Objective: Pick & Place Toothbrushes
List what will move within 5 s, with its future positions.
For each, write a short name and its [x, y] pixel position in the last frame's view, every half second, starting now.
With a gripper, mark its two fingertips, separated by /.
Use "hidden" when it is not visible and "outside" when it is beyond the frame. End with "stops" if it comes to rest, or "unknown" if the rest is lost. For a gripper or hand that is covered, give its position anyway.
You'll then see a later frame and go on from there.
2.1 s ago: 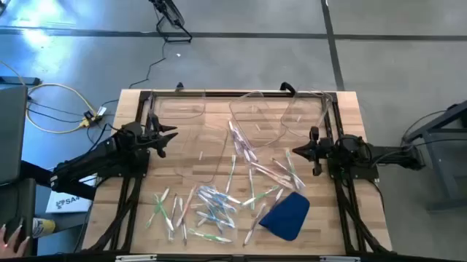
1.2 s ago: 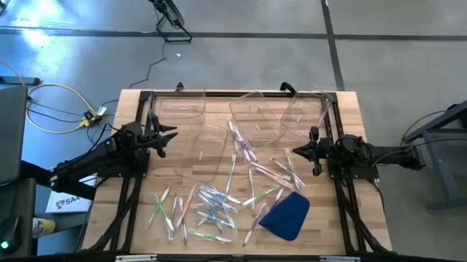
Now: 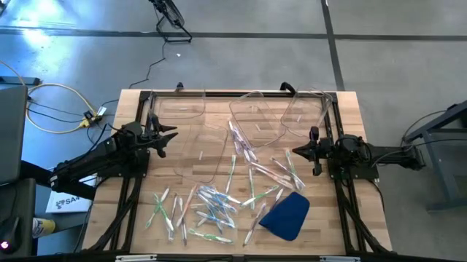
robot's right gripper: [292, 150]/[292, 150] [292, 150]/[292, 150] [293, 149]/[293, 148] [293, 148]/[293, 148] [293, 149]/[293, 149] [293, 150]/[293, 150] [294, 155]/[294, 155] [294, 155]/[294, 155] [294, 155]/[294, 155] [295, 144]/[295, 144] [288, 138]/[289, 138]

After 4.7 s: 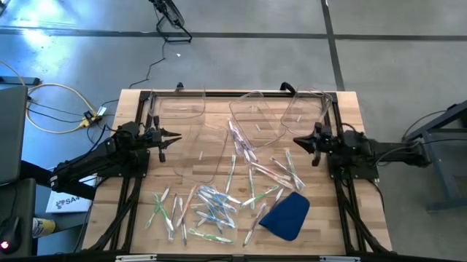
robot's right gripper: [293, 139]/[293, 139] [287, 137]/[287, 137] [288, 145]/[288, 145] [292, 155]/[292, 155] [288, 158]/[288, 157] [286, 153]/[286, 153] [283, 157]/[288, 154] [287, 158]/[293, 156] [290, 160]/[295, 159] [288, 163]/[293, 161] [290, 162]/[291, 162]

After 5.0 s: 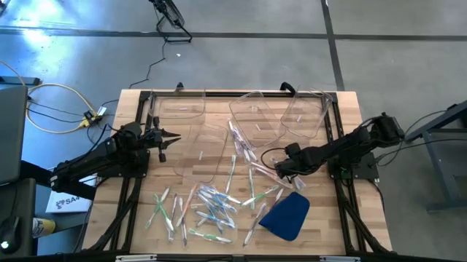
green wrapped toothbrush: [293, 170] [290, 161] [288, 153] [286, 144] [288, 130] [296, 114] [306, 106] [308, 108] [306, 112] [303, 116] [302, 118]
robot's right gripper: [290, 162]/[291, 162] [293, 161]/[293, 161] [288, 154]/[288, 154] [283, 137]/[283, 137] [285, 122]/[285, 122] [299, 103]/[299, 103] [305, 100]/[305, 100] [306, 103]/[307, 103] [307, 107]/[307, 107] [305, 110]/[305, 110] [302, 109]/[305, 108]

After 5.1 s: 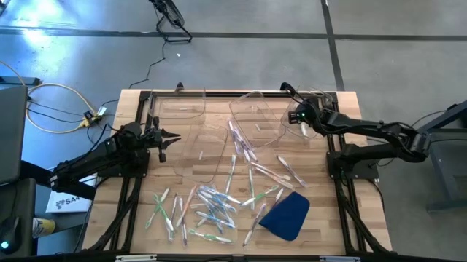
robot's right gripper: [302, 109]/[305, 108] [296, 100]/[298, 99] [278, 128]/[279, 126] [283, 139]/[284, 138] [288, 146]/[288, 146] [285, 139]/[285, 139] [294, 153]/[294, 153] [300, 172]/[300, 172] [302, 175]/[302, 175] [300, 177]/[305, 173] [303, 183]/[307, 180]

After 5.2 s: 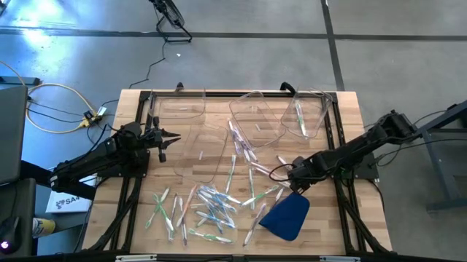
purple wrapped toothbrush: [292, 171] [292, 171] [294, 170] [292, 166] [289, 162] [281, 146] [271, 129] [264, 122] [256, 114] stops
robot's right gripper: [302, 184]/[306, 180] [300, 185]/[304, 182] [302, 183]/[303, 182] [301, 182]/[301, 182] [297, 178]/[297, 178] [279, 168]/[279, 167] [270, 146]/[270, 145] [260, 130]/[261, 130] [258, 123]/[258, 123] [262, 126]/[263, 126] [265, 129]/[265, 128]

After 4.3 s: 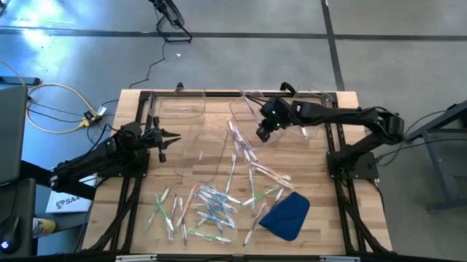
purple wrapped toothbrush: [251, 109] [252, 113] [254, 116] [255, 119] [255, 122] [255, 125] stops
robot's right gripper: [260, 125]/[260, 125] [264, 127]/[264, 127] [265, 129]/[265, 129] [267, 130]/[267, 129] [267, 129]/[269, 125] [265, 121]/[265, 121] [271, 128]/[272, 128] [279, 133]/[279, 133] [279, 135]/[279, 135] [278, 141]/[278, 140] [277, 148]/[277, 147]

